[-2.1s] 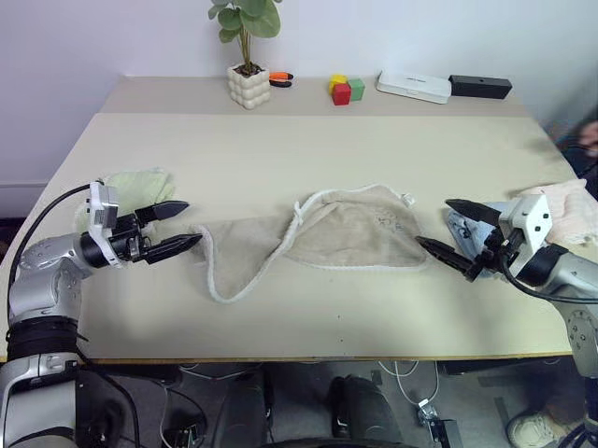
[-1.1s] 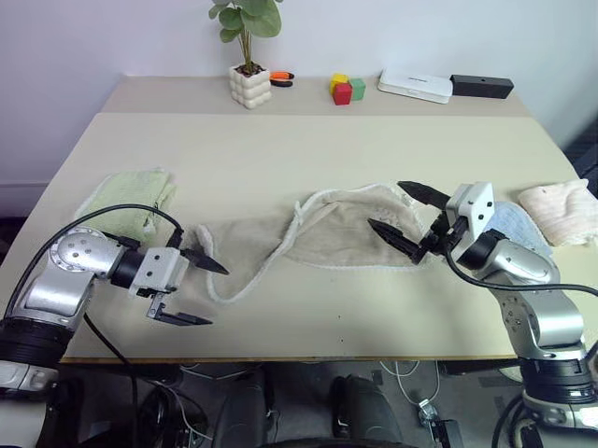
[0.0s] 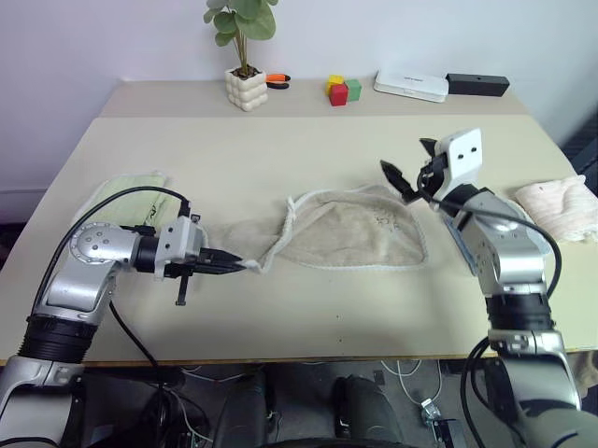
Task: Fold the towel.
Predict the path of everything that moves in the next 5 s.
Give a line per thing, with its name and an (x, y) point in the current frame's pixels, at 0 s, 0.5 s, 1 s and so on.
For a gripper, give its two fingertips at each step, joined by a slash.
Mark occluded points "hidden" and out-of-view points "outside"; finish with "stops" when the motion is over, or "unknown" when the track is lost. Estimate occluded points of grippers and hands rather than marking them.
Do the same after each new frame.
beige towel with white trim: (315, 234) (313, 234) (312, 233) (311, 230) (296, 182) (284, 121) (292, 204) (299, 225) (298, 223) (292, 212) (282, 186)
left gripper: (243, 259)/(247, 267) (251, 268)/(255, 276) (244, 261)/(249, 268) (230, 245)/(235, 252) (194, 103)/(197, 108) (173, 80)/(178, 86) (189, 186)/(194, 192) (183, 220)/(190, 227) (188, 215)/(195, 221) (188, 189)/(195, 195) (176, 152)/(182, 158)
right gripper: (419, 139)/(380, 161) (394, 155)/(365, 178) (386, 166)/(368, 182) (384, 175)/(379, 179) (391, 119)/(387, 123) (404, 79)/(399, 84) (390, 197)/(381, 211) (398, 234)/(386, 259) (398, 237)/(396, 253) (402, 206)/(399, 210) (400, 179)/(396, 184)

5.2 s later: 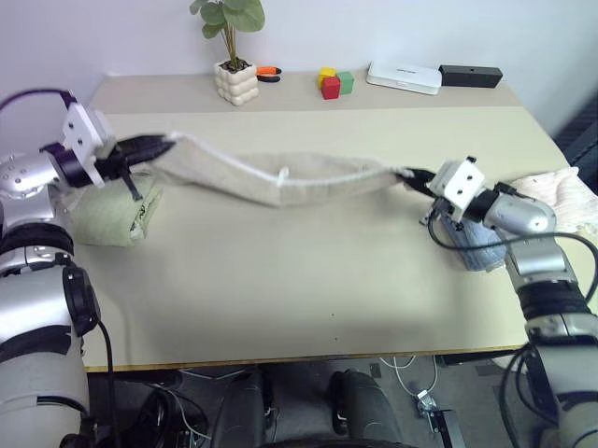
beige towel with white trim: (278, 175) (288, 232) stops
left gripper: (171, 137)/(177, 143) (158, 223)/(164, 230) (159, 201)/(166, 206) (172, 194)/(178, 199) (181, 196)/(187, 200) (180, 195)/(187, 200) (172, 172)/(189, 185) (194, 132)/(199, 133) (244, 197)/(248, 199) (216, 203)/(222, 204) (218, 178)/(235, 205)
right gripper: (399, 168)/(394, 174) (421, 251)/(416, 259) (416, 230)/(411, 236) (408, 218)/(402, 224) (403, 216)/(396, 222) (400, 214)/(393, 221) (411, 192)/(398, 212) (392, 158)/(388, 161) (355, 213)/(350, 216) (391, 215)/(386, 216) (416, 257)/(407, 245)

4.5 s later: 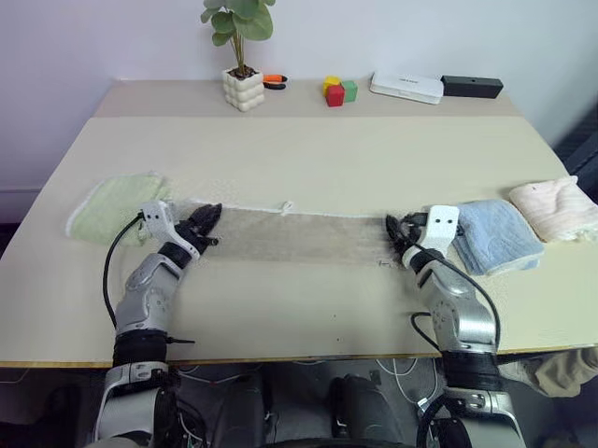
beige towel with white trim: (290, 235) (290, 235) (290, 235) (291, 235) (327, 237) (301, 235) (289, 237) stops
left gripper: (216, 203)/(222, 204) (218, 178)/(235, 205) (221, 187)/(234, 217) (224, 195)/(234, 229) (221, 195)/(231, 231) (221, 192)/(230, 228) (222, 204)/(231, 243) (223, 200)/(232, 239) (225, 198)/(235, 236) (228, 203)/(239, 239) (226, 220)/(239, 245)
right gripper: (391, 215)/(386, 216) (416, 257)/(407, 245) (415, 252)/(408, 243) (413, 247)/(408, 241) (451, 230)/(448, 225) (352, 230)/(348, 233) (308, 242)/(303, 247) (309, 227)/(293, 249) (315, 209)/(300, 230) (320, 206)/(314, 211) (325, 202)/(309, 222)

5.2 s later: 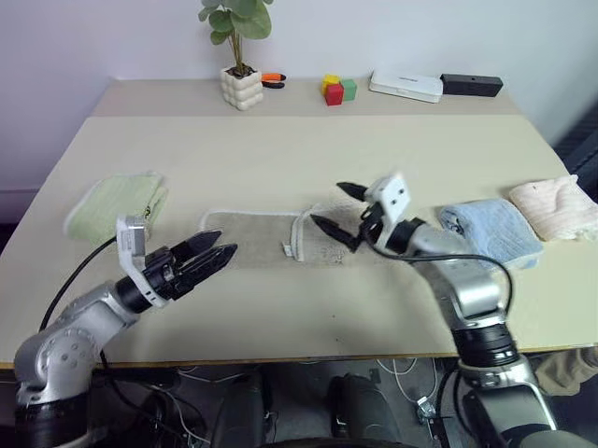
beige towel with white trim: (289, 237) (289, 237) (289, 237) (299, 237) (323, 230) (346, 232) (346, 234) (345, 235) (345, 237) (343, 238) (337, 237)
left gripper: (222, 231)/(237, 245) (217, 250)/(221, 245) (199, 247)/(204, 234) (213, 249)/(216, 245) (291, 209)/(296, 211) (377, 239)/(383, 245) (379, 228)/(392, 242) (360, 207)/(378, 228) (340, 215)/(348, 220) (328, 215)/(336, 218) (289, 194)/(308, 211)
right gripper: (335, 183)/(310, 216) (349, 209)/(337, 253) (354, 205)/(343, 249) (363, 195)/(348, 237) (411, 186)/(392, 228) (424, 191)/(400, 231) (431, 174)/(400, 212) (413, 169)/(385, 195) (366, 210)/(356, 217) (369, 218)/(363, 220) (397, 206)/(371, 207)

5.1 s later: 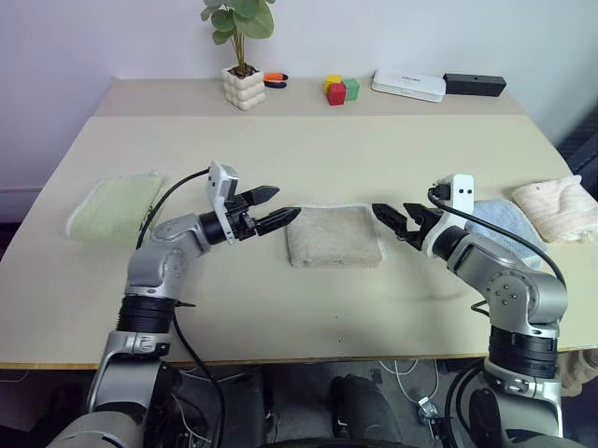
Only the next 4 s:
beige towel with white trim: (335, 236) (333, 236) (330, 236) (328, 236) (380, 197) (457, 189) (510, 214) (501, 218) (505, 220)
left gripper: (279, 189)/(301, 209) (263, 196)/(271, 224) (245, 203)/(242, 240) (244, 206)/(243, 242) (253, 200)/(252, 235) (269, 198)/(267, 233) (281, 202)/(278, 237) stops
right gripper: (403, 203)/(372, 204) (379, 227)/(358, 222) (358, 244)/(347, 233) (349, 243)/(342, 237) (396, 202)/(393, 198) (470, 195)/(467, 190) (520, 223)/(518, 218) (511, 235)/(511, 226) (520, 241)/(528, 217)

